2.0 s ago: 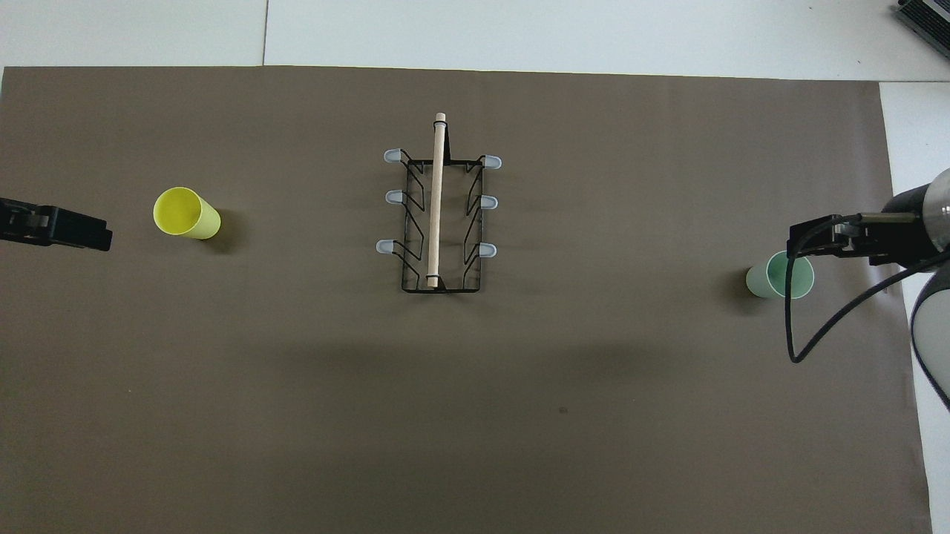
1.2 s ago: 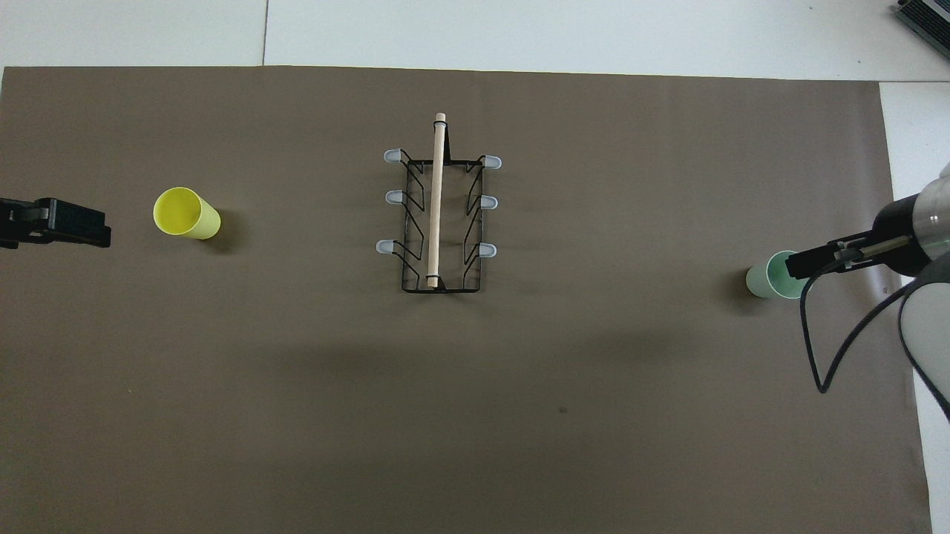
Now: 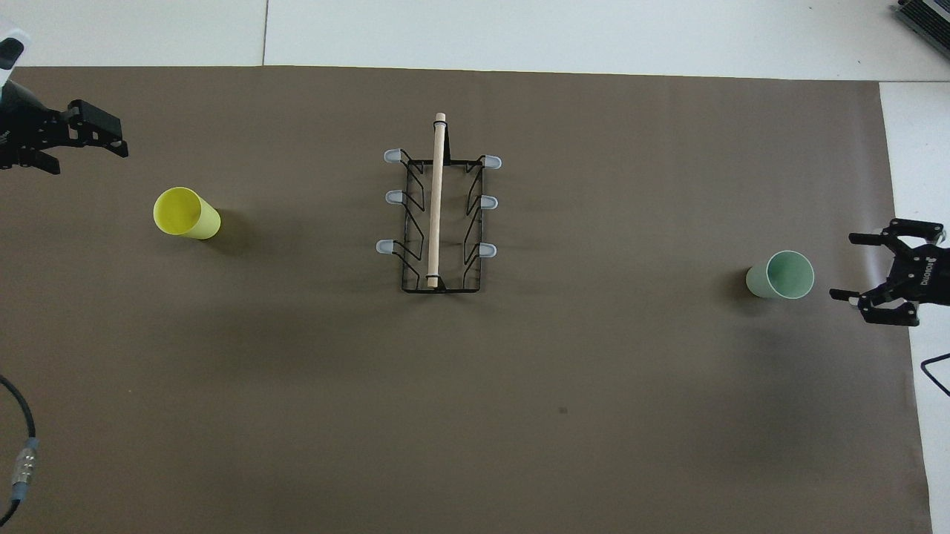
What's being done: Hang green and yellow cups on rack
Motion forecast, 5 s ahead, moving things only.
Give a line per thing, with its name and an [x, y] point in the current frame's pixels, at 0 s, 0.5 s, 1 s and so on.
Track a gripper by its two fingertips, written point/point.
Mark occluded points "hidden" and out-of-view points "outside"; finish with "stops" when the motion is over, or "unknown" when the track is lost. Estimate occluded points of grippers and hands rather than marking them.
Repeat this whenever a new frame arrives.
yellow cup: [187, 214] [187, 214] [187, 214] [187, 214] [187, 214] [195, 208] [197, 206] [210, 198] [227, 192] [208, 164] [160, 141]
green cup: [781, 276] [781, 276] [781, 276] [777, 274] [776, 260] [791, 234] [808, 214] [801, 209] [771, 232] [736, 260] [668, 272]
robot's left gripper: [120, 149]/[55, 165] [143, 139]/[95, 174] [138, 150]/[114, 202] [135, 166]/[140, 218] [147, 191]/[168, 236] [169, 191]/[197, 232] [184, 189]/[213, 229] [203, 183]/[233, 223] [222, 180]/[244, 209] [198, 150]/[225, 179] [142, 122]/[172, 157]
robot's right gripper: [848, 240]/[831, 291] [815, 271]/[805, 321] [793, 248]/[779, 296] [762, 247]/[750, 294] [752, 243]/[743, 276] [771, 220]/[763, 255] [797, 206]/[788, 243] [801, 207]/[786, 243] [778, 237]/[755, 267] [742, 273]/[705, 284] [662, 294]/[631, 265]

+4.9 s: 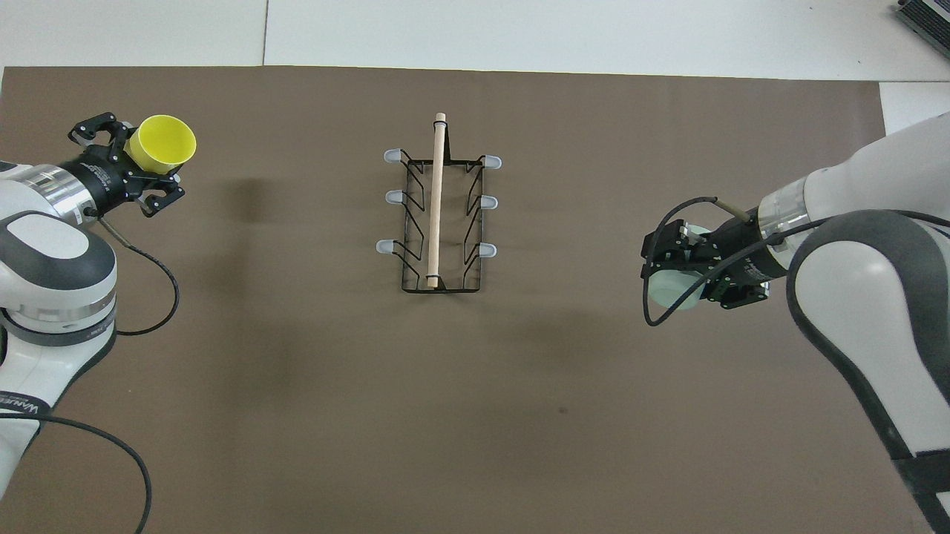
yellow cup: [160, 144] [157, 126] [180, 125] [225, 134] [287, 161] [314, 192] [339, 210] [354, 226] [370, 241] [380, 251] [391, 252]
green cup: [680, 277] [607, 245] [560, 191] [525, 186] [495, 225] [492, 241] [483, 253] stops
robot's left gripper: [146, 126]/[176, 159] [140, 97]/[160, 139] [171, 86]/[171, 130] [216, 89]/[194, 128] [306, 136]/[268, 162] [339, 168]/[302, 194] [358, 187]/[324, 214] [366, 200]/[334, 226] [384, 215]/[353, 240] [393, 227]/[363, 251] [397, 219]/[352, 256]
robot's right gripper: [675, 294]/[640, 271] [589, 270]/[575, 225] [506, 203]/[519, 157] [498, 189]/[518, 153] [461, 239]/[482, 203] [461, 252]/[480, 215] [452, 263]/[470, 226] [450, 268]/[466, 230] [451, 278]/[473, 221] [468, 273]/[487, 213] [521, 268]/[530, 206]

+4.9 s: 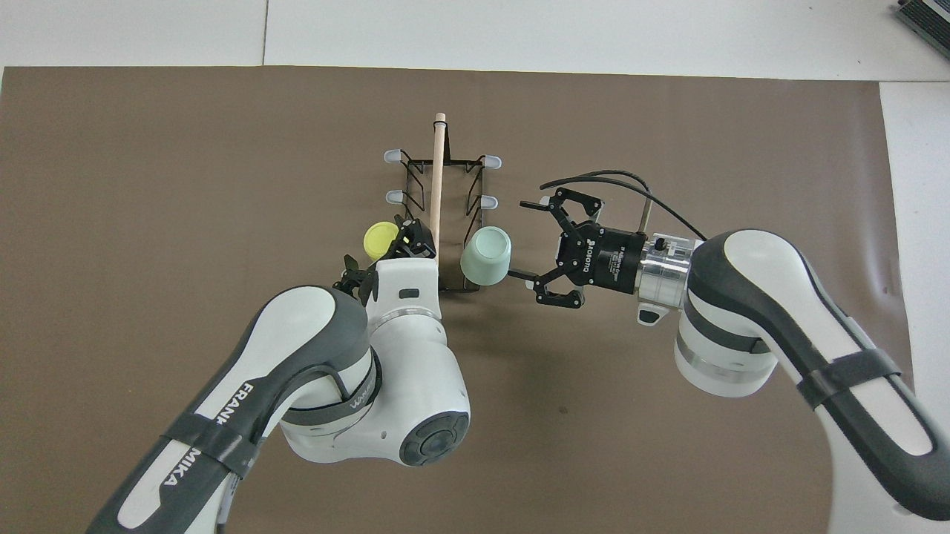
robot's left gripper: [397, 220]/[352, 257] [366, 190]/[317, 228] [312, 150]/[245, 173] [198, 149]/[119, 149] [102, 195]/[24, 186] [66, 233]/outside [50, 247]/outside [85, 255]/[1, 239] [89, 259]/[5, 243] [98, 248]/[16, 232] [104, 239]/[22, 224]
robot's right gripper: [511, 269]/[522, 207] [587, 270]/[574, 213] [703, 256]/[651, 229] [838, 239]/[766, 224] [874, 249]/[794, 236] [882, 271]/[804, 262] [888, 277]/[808, 270] [899, 275]/[816, 268] [892, 272]/[810, 266] [889, 273]/[808, 266] [887, 264]/[806, 258]

